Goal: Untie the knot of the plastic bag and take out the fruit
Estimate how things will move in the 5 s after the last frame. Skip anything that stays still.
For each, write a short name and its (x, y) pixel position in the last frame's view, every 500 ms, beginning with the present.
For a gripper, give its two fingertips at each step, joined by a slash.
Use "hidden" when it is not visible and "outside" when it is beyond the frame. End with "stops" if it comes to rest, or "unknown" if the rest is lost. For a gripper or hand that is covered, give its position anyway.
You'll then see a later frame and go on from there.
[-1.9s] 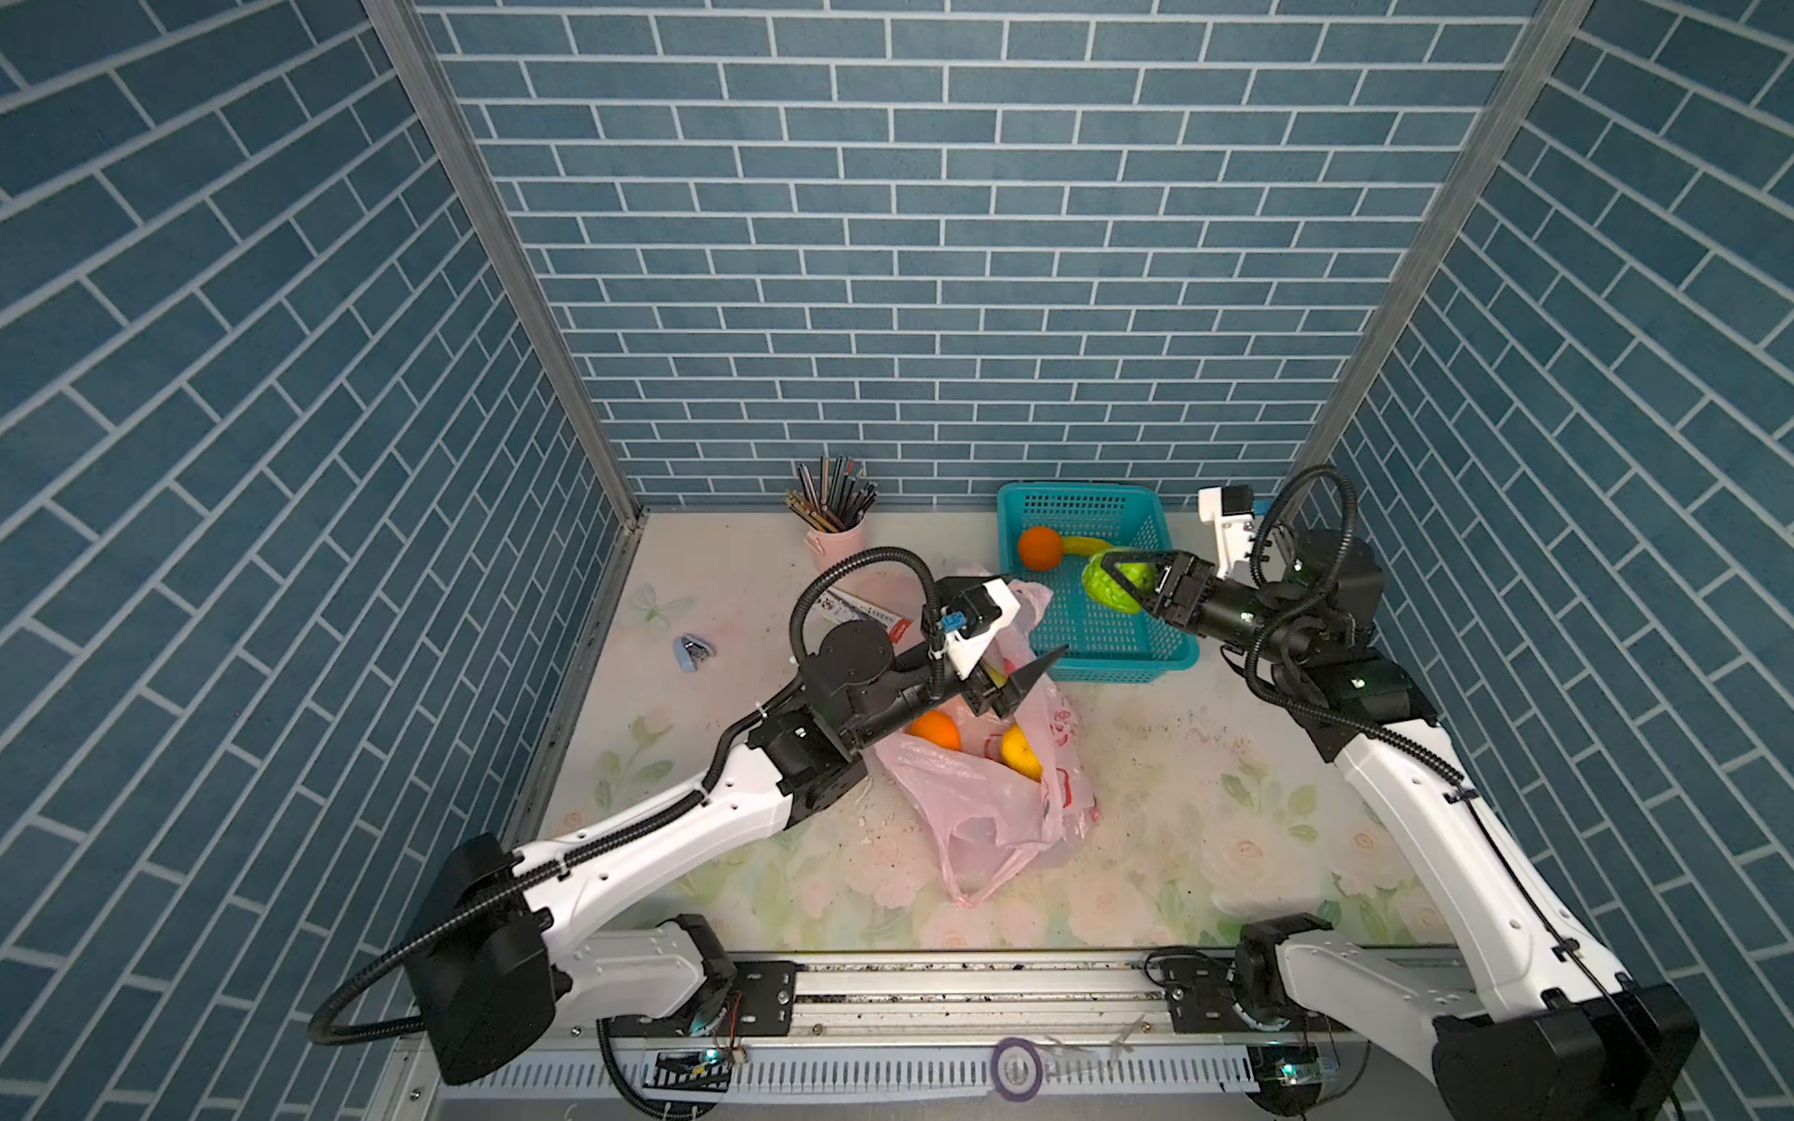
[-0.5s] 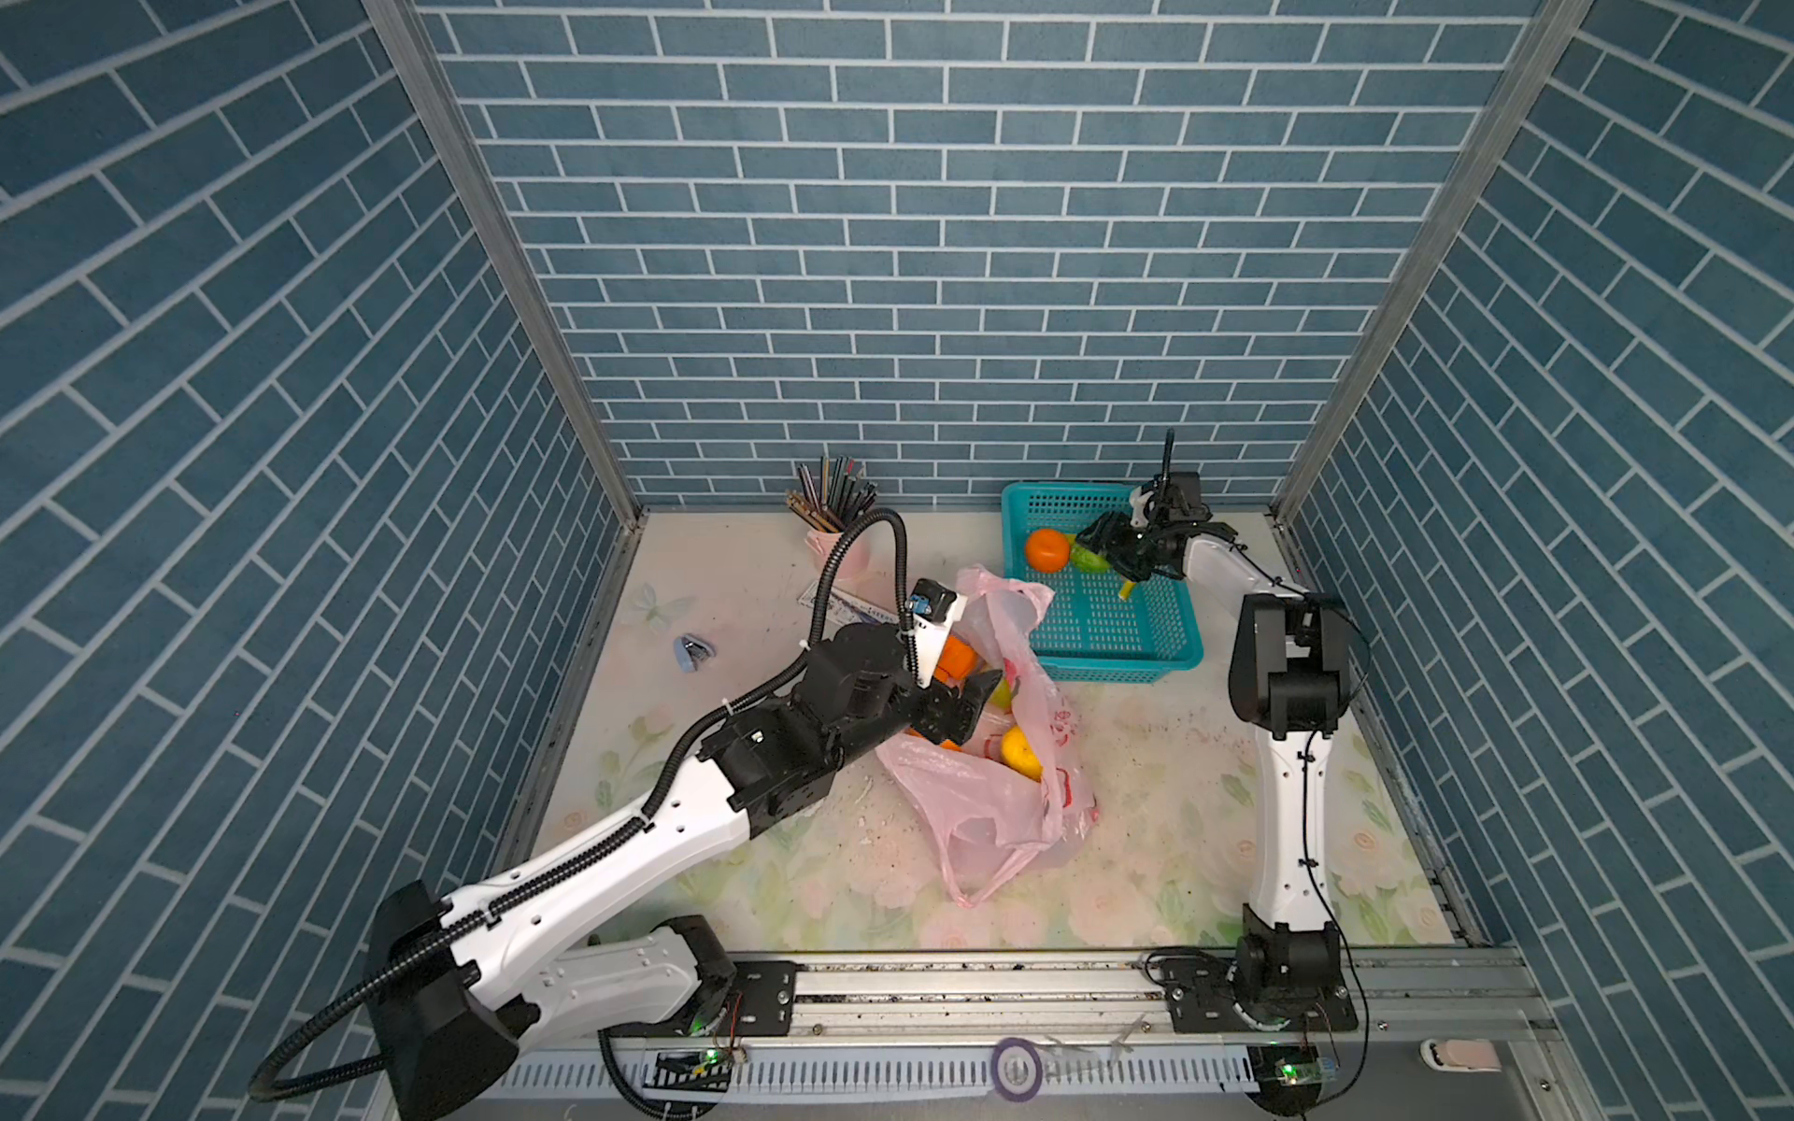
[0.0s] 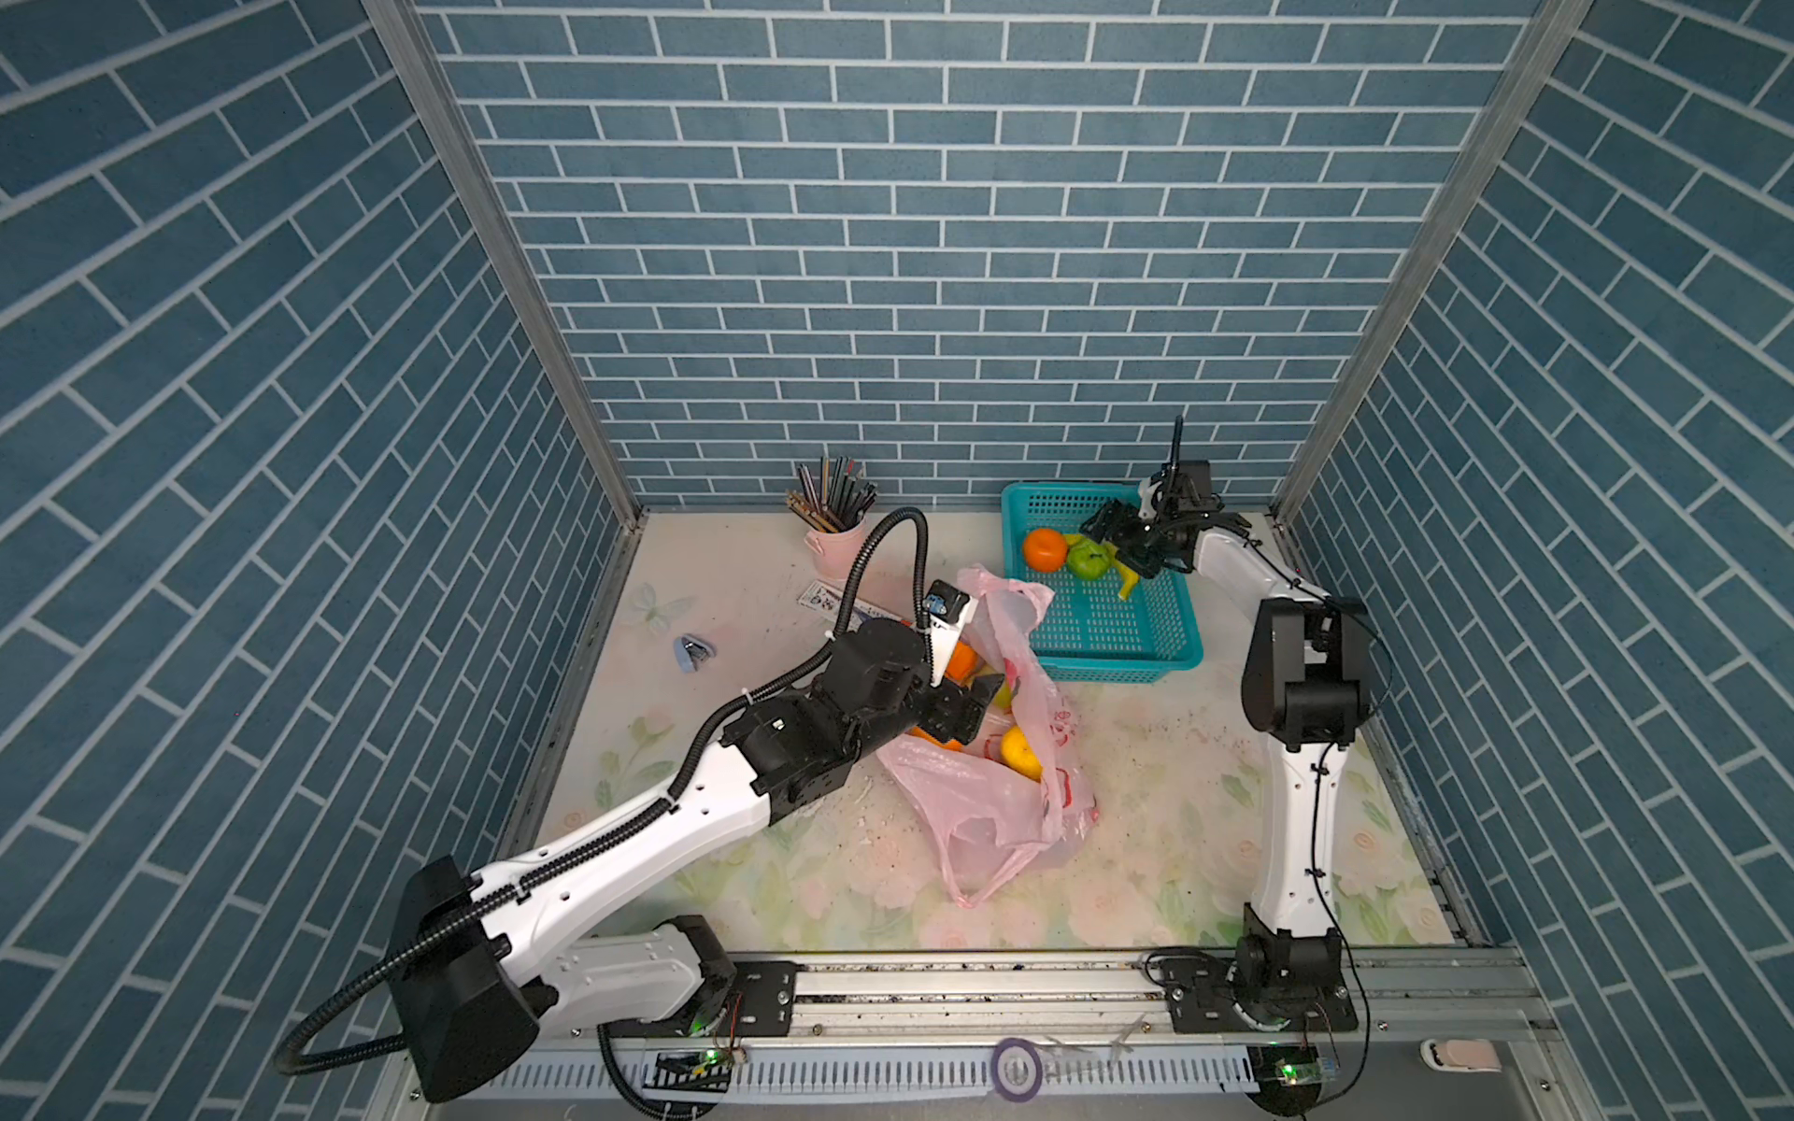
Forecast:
round yellow fruit: (1023, 751) (1024, 752) (1025, 755) (1030, 757) (1048, 758) (1061, 759) (1054, 745) (1038, 689) (1043, 648) (1061, 628) (1075, 620)
robot's left gripper: (942, 641)/(1001, 679) (953, 648)/(1008, 678) (969, 676)/(1008, 696) (992, 718)/(1029, 741) (1013, 713)/(1060, 742) (1044, 731)/(1075, 749) (1031, 720)/(1065, 738) (1020, 671)/(1054, 697) (1027, 616)/(1055, 662) (1051, 597)/(1074, 651) (1071, 591)/(1093, 648)
robot's right gripper: (1082, 527)/(1115, 552) (1128, 472)/(1165, 493) (1119, 562)/(1157, 572) (1097, 613)/(1134, 626) (1099, 614)/(1137, 626) (1106, 611)/(1146, 624) (1111, 608)/(1152, 622) (1114, 601)/(1155, 616) (1104, 589)/(1138, 598) (1069, 620)/(1092, 623) (1051, 621)/(1064, 623)

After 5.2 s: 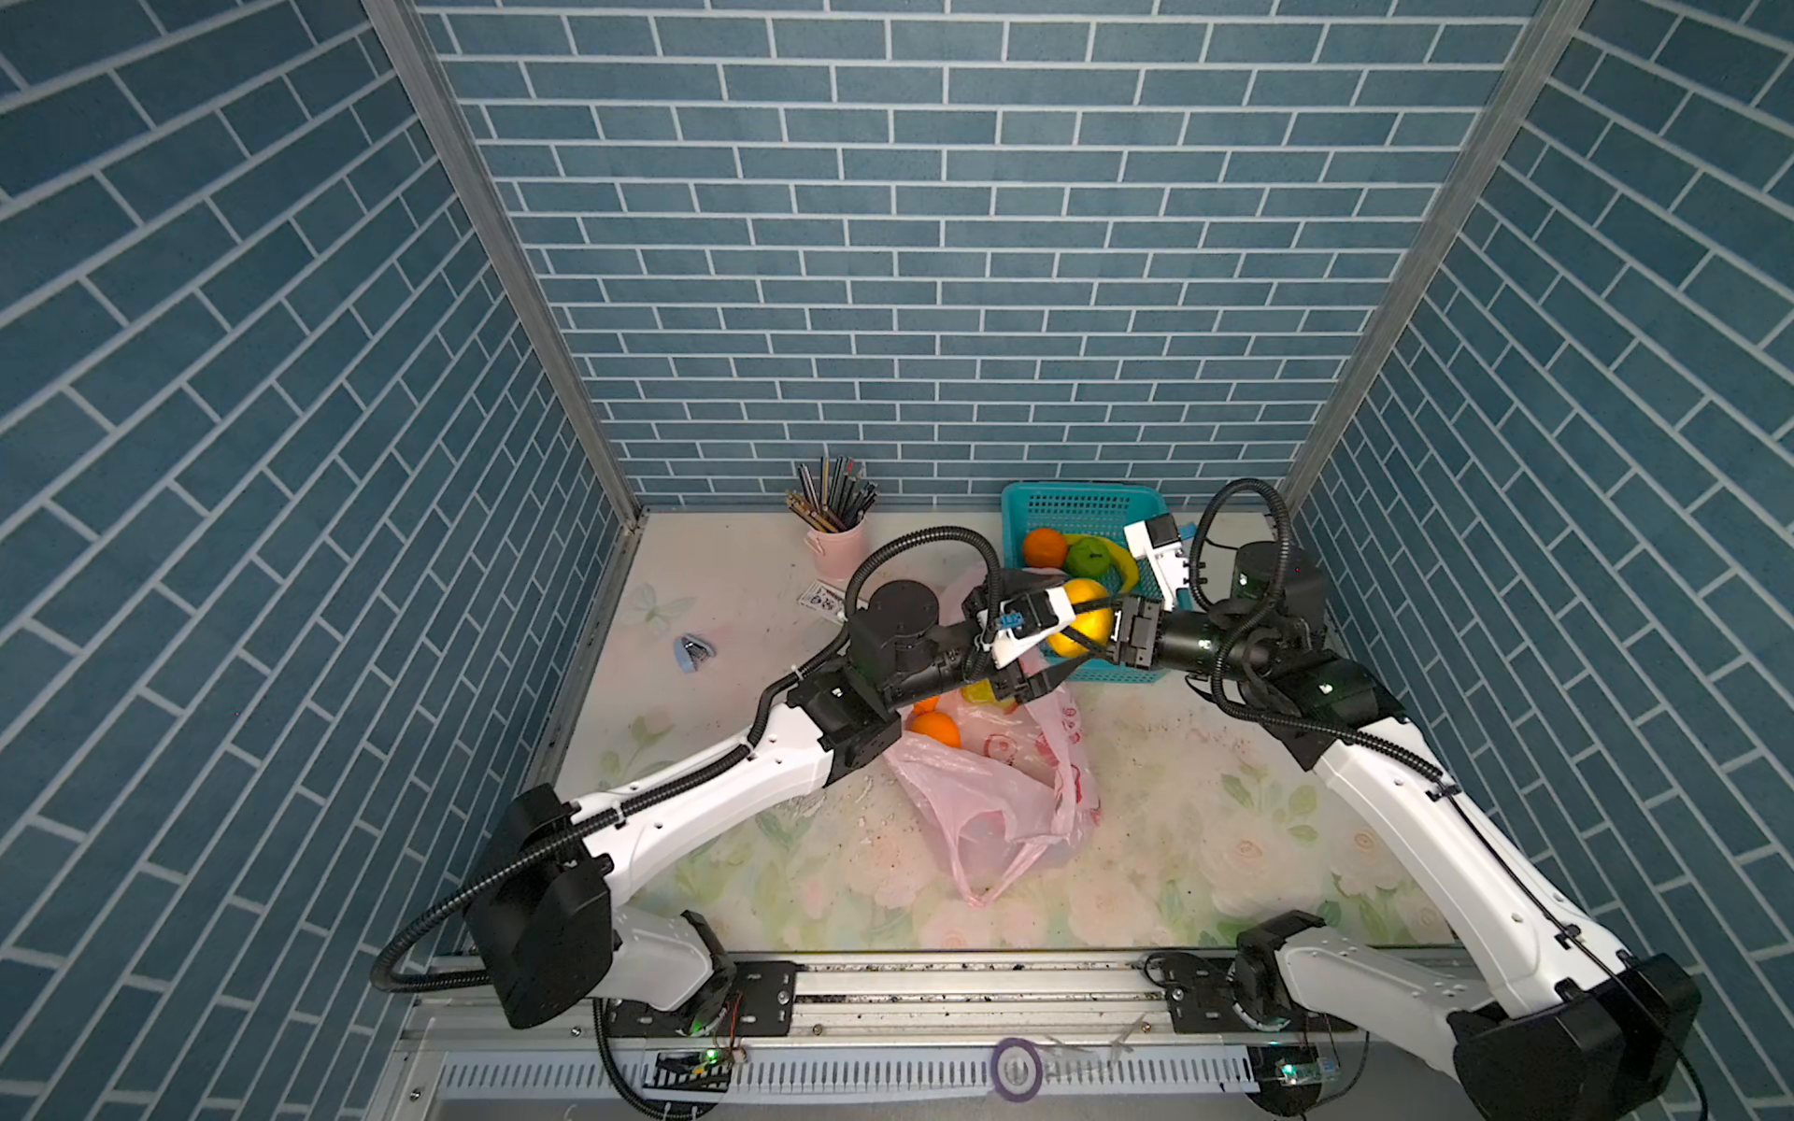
round yellow fruit: (1079, 619) (1091, 596) (1102, 573) (1078, 580) (1063, 583) (1056, 582) stops
robot's left gripper: (1066, 580)/(1096, 652) (1001, 570)/(1054, 632) (970, 627)/(1024, 676) (962, 640)/(1016, 685) (961, 645)/(1015, 690) (962, 646)/(1017, 690) (973, 666)/(1015, 695) (981, 673)/(1019, 698) (973, 665)/(1016, 699) (984, 673)/(1017, 701) (986, 675)/(1017, 699)
robot's right gripper: (1053, 615)/(1067, 618) (1118, 547)/(1141, 564) (1092, 554)/(1117, 573) (1043, 568)/(1067, 586) (1029, 568)/(1057, 589) (1044, 553)/(1079, 577) (1096, 512)/(1137, 530) (1132, 548)/(1176, 562) stops

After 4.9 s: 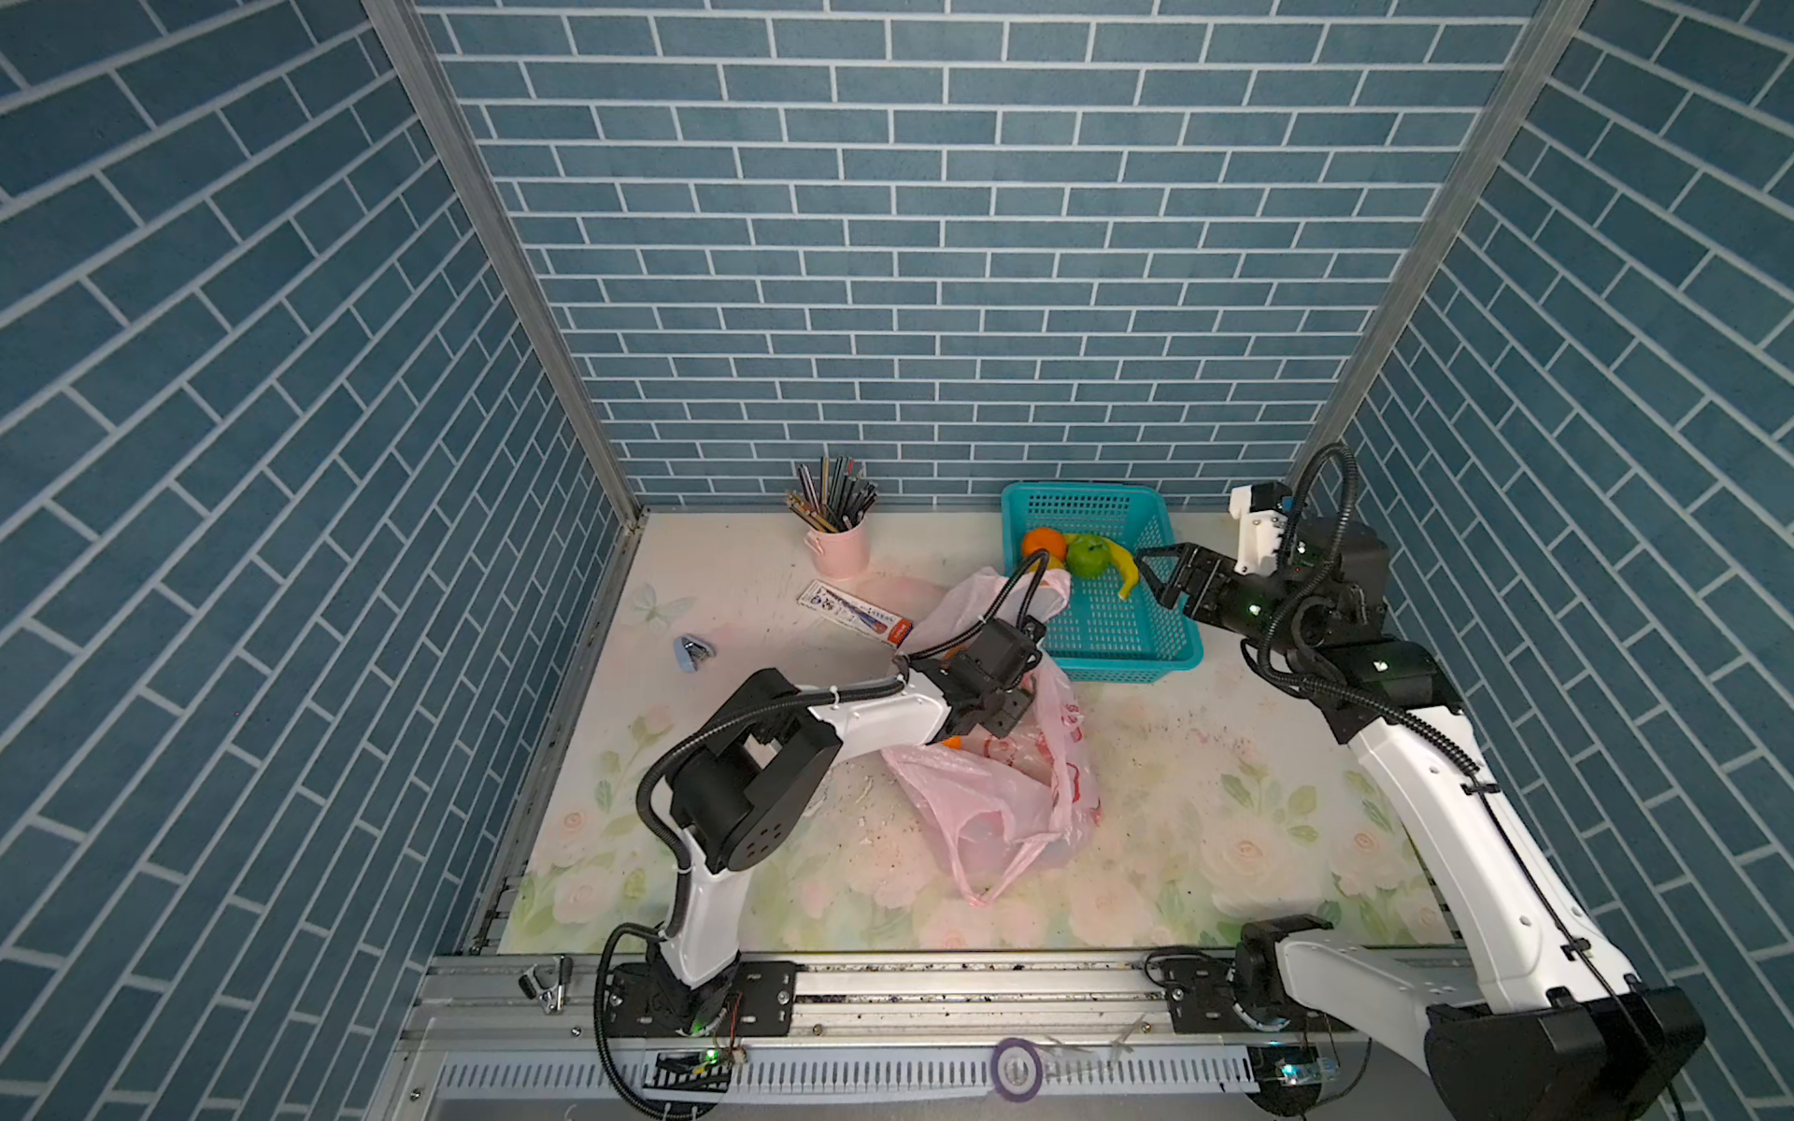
yellow-green pear: hidden (1009, 678) (1035, 642) (1076, 609) (1104, 603) (1128, 559) (1132, 549) (1111, 573) (1090, 596) (1081, 628) (1115, 629)
robot's left gripper: (986, 677)/(1017, 701) (982, 672)/(1015, 698) (1011, 619)/(1041, 657) (1066, 591)/(1091, 638) (1073, 584)/(1108, 649) (1020, 583)/(1069, 650) (991, 615)/(1042, 679) (969, 630)/(1024, 684) (965, 646)/(1022, 693) (988, 665)/(1034, 707) (982, 665)/(1019, 697)
robot's right gripper: (1137, 555)/(1183, 571) (1130, 558)/(1173, 572) (1093, 595)/(1116, 598) (1067, 611)/(1088, 610) (1067, 606)/(1084, 605) (1113, 539)/(1135, 546) (1114, 531)/(1139, 545) (1097, 557)/(1123, 573) (1074, 567)/(1107, 587) (1091, 542)/(1131, 563) (1123, 556)/(1167, 569)

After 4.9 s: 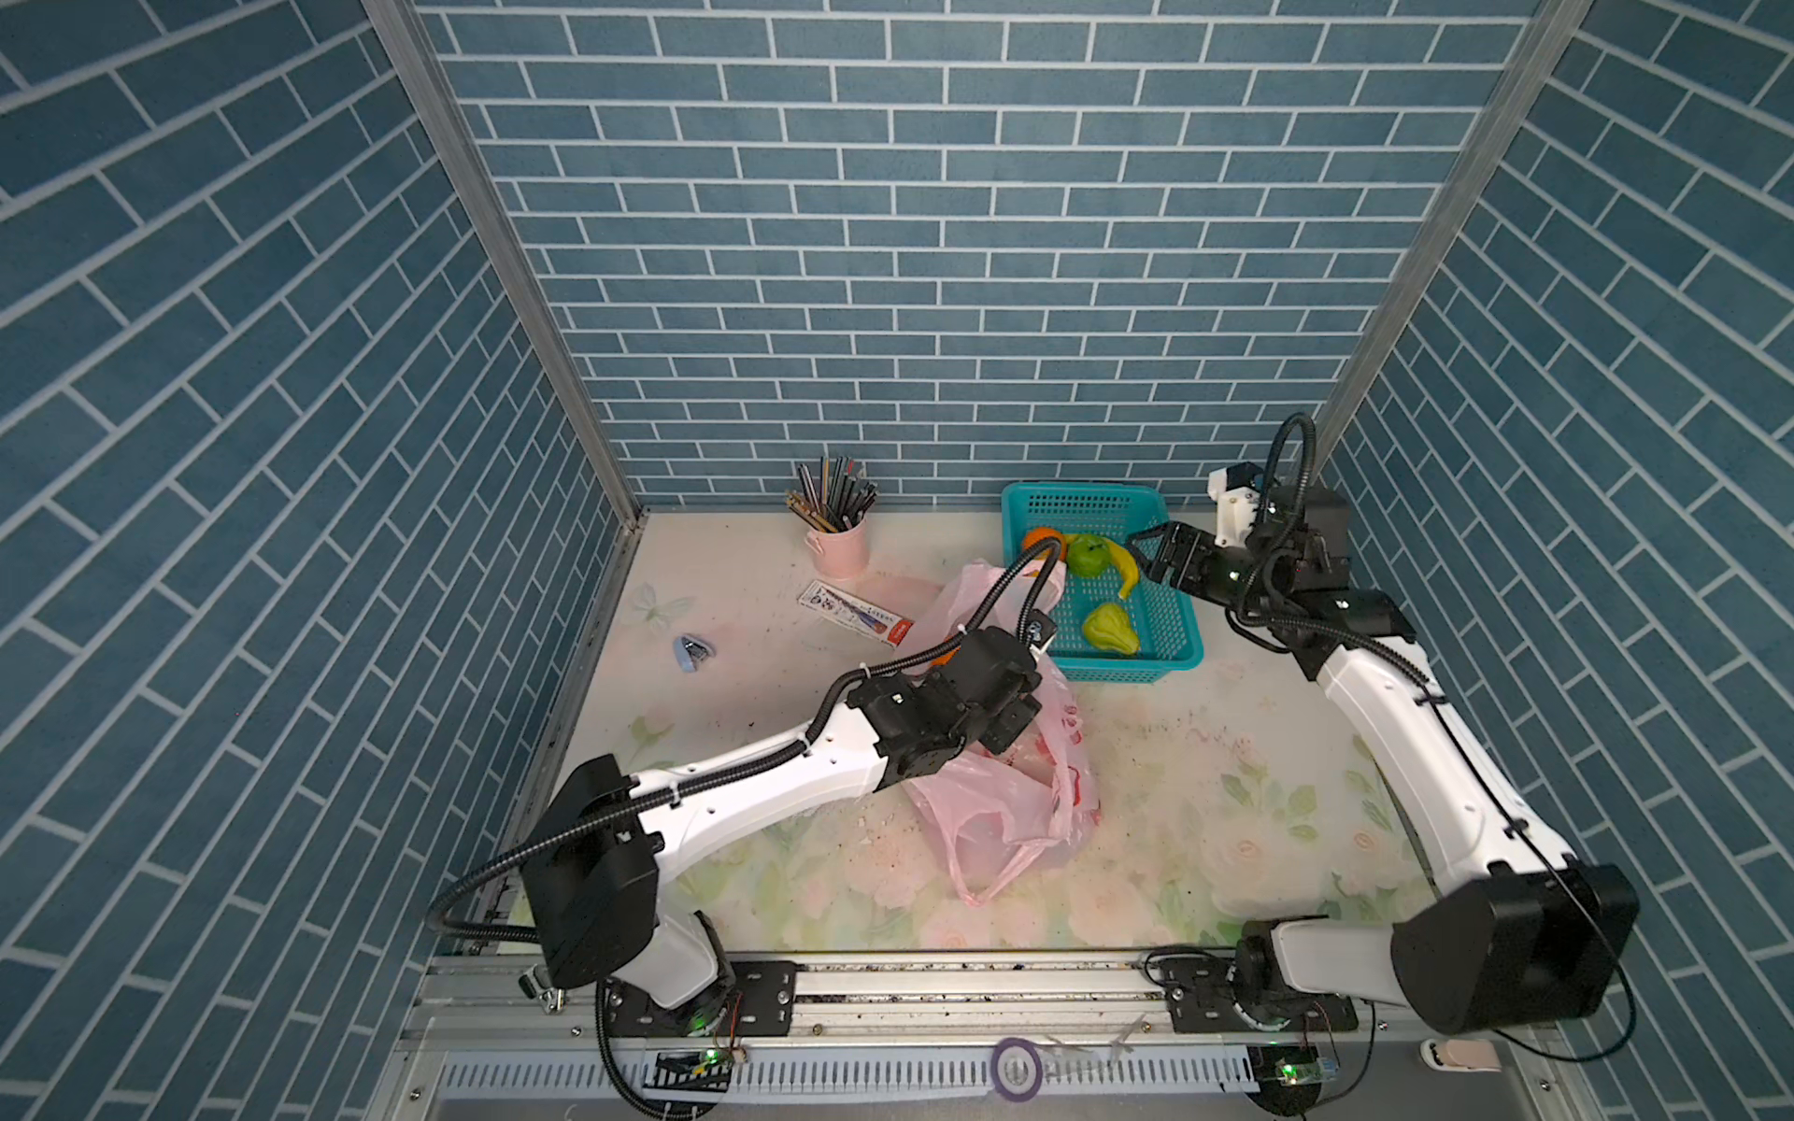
orange: (956, 656) hidden hidden hidden (961, 647) (985, 643) (1014, 637) (1043, 622) (1071, 592) (1099, 563) (1110, 555)
robot's left gripper: (988, 664)/(1025, 697) (949, 650)/(985, 677) (932, 643)/(979, 675) (936, 646)/(971, 668) (935, 644)/(970, 665) (935, 656)/(970, 679) (986, 637)/(1017, 675) (1020, 616)/(1051, 663) (1014, 595)/(1059, 660) (986, 579)/(1040, 643) (967, 601)/(1021, 665)
robot's right gripper: (1126, 541)/(1171, 557) (1088, 587)/(1131, 592) (1087, 589)/(1130, 594) (1086, 590)/(1129, 596) (1056, 614)/(1091, 617) (1037, 631)/(1073, 633) (1035, 617)/(1067, 622) (1028, 610)/(1044, 621) (1031, 605)/(1036, 614) (1100, 537)/(1105, 549) (1108, 531)/(1118, 547)

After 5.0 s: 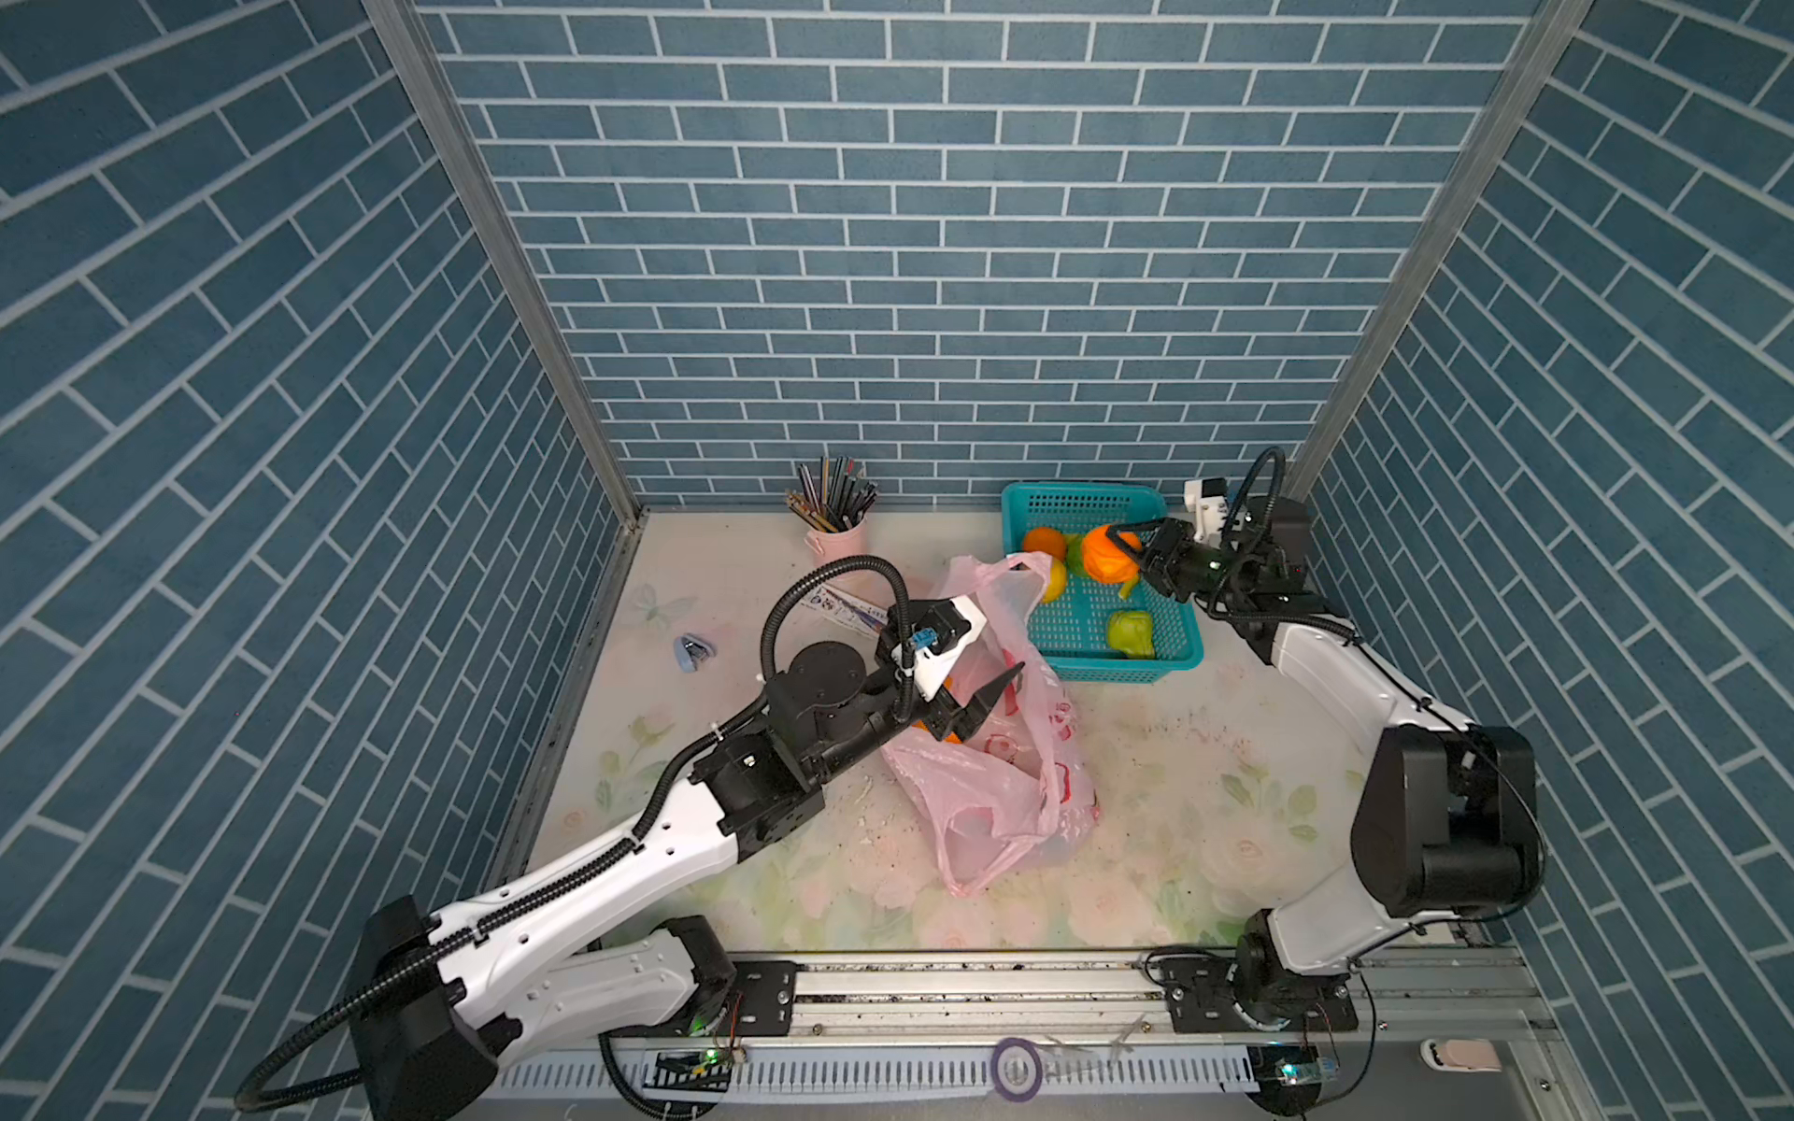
orange: (1110, 555) (1096, 572) (1091, 597) stops
robot's left gripper: (967, 601)/(1021, 665) (958, 611)/(1012, 672) (962, 616)/(1015, 677) (973, 634)/(1023, 683) (964, 734)/(983, 746) (934, 825)/(951, 834) (943, 745)/(984, 762) (933, 700)/(976, 713) (922, 670)/(962, 684) (908, 675)/(949, 694) (918, 679)/(948, 694)
robot's right gripper: (1108, 531)/(1118, 547) (1088, 554)/(1103, 569) (1081, 571)/(1100, 588) (1101, 540)/(1141, 564) (1064, 594)/(1103, 604) (997, 756)/(1039, 756) (994, 781)/(1031, 780) (999, 763)/(1039, 763) (1002, 710)/(1051, 711) (999, 689)/(1048, 689) (999, 687)/(1050, 686)

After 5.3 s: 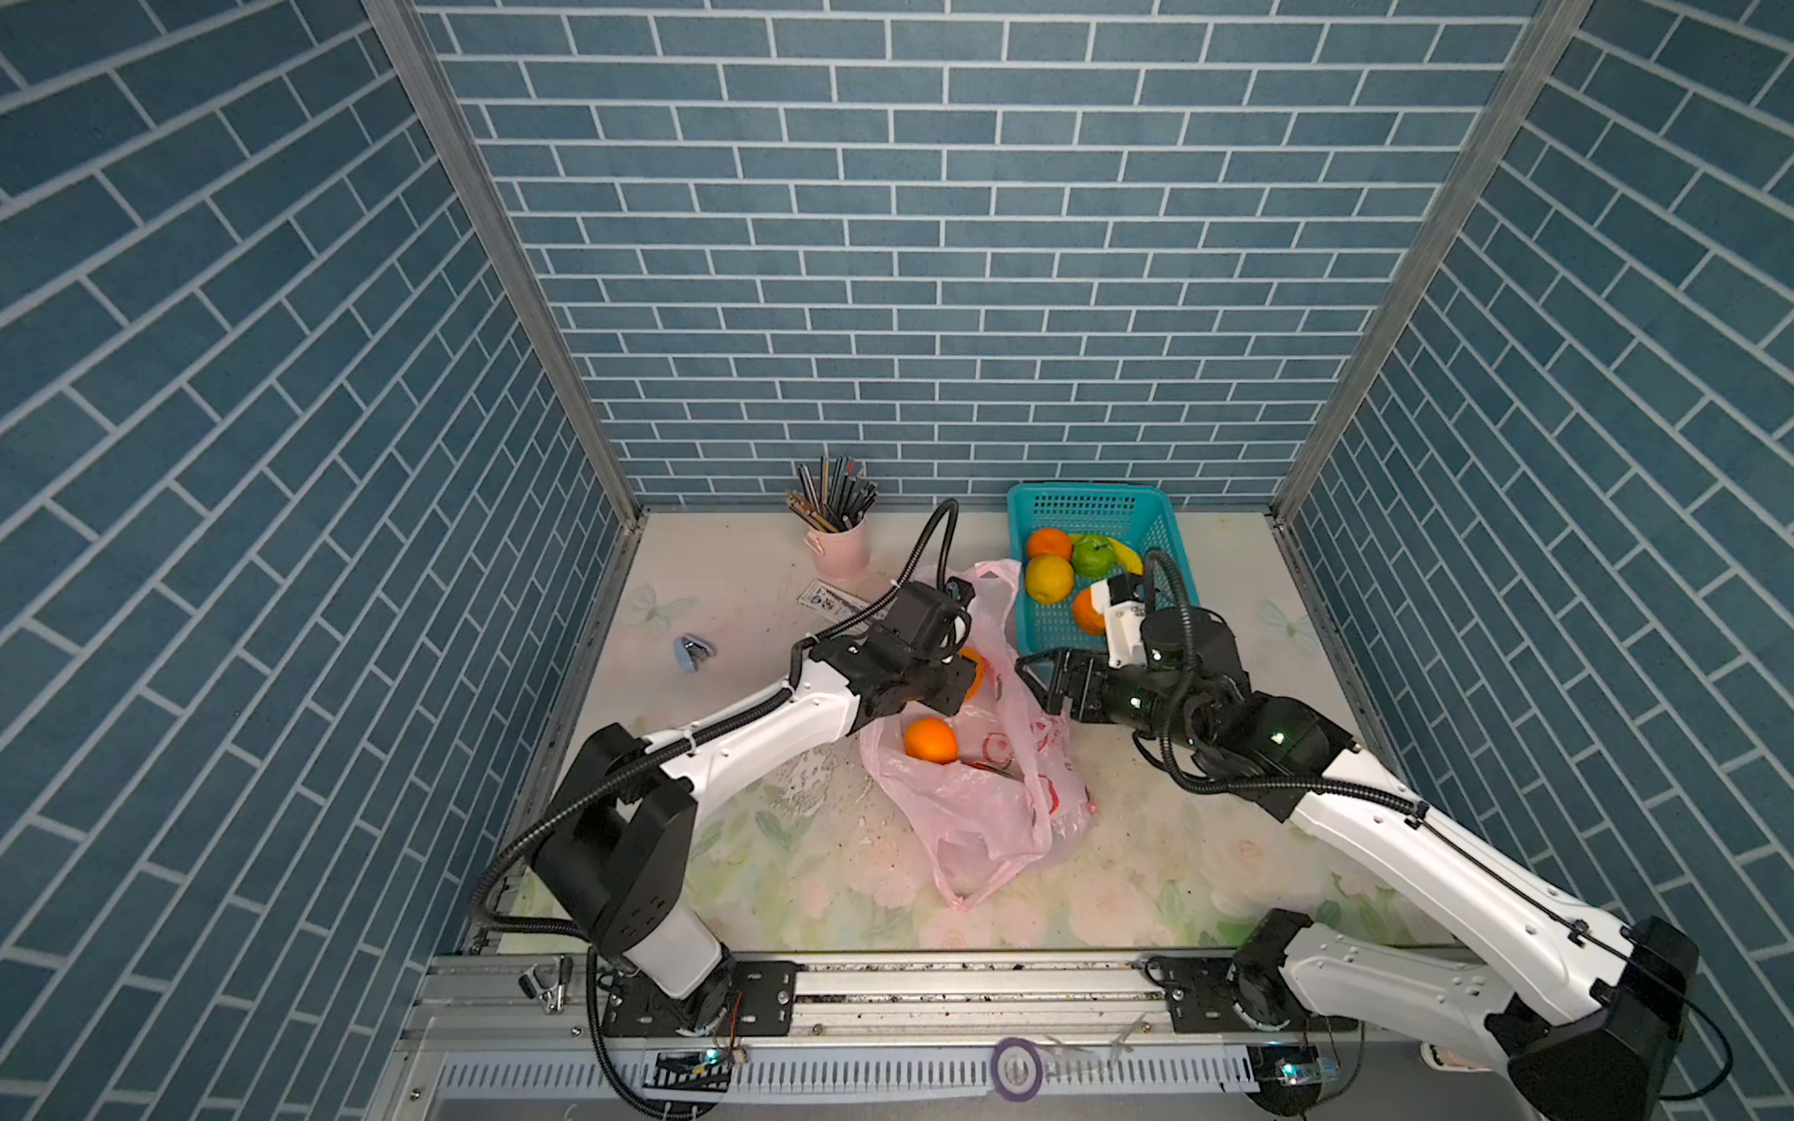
orange: (964, 670) (994, 639) (1020, 578) (1046, 516) (1056, 502) (1110, 483) (1135, 504) (1101, 559) (1069, 600) (1057, 622) (1057, 638)
robot's left gripper: (940, 663)/(971, 678) (987, 626)/(1012, 653) (1025, 545)/(1047, 555) (1034, 518)/(1049, 505) (1048, 503)/(1061, 487) (1022, 508)/(1053, 487) (965, 532)/(1019, 543) (951, 588)/(1007, 606) (956, 598)/(1010, 614) stops
robot's right gripper: (1019, 663)/(1068, 668) (1067, 607)/(1103, 619) (1087, 574)/(1098, 577) (1081, 510)/(1077, 526) (1074, 490)/(1065, 499) (1127, 472)/(1119, 482) (1151, 493)/(1151, 506) (1111, 547)/(1117, 561) (1066, 594)/(1076, 607) (1055, 605)/(1068, 617) (1057, 611)/(1085, 632)

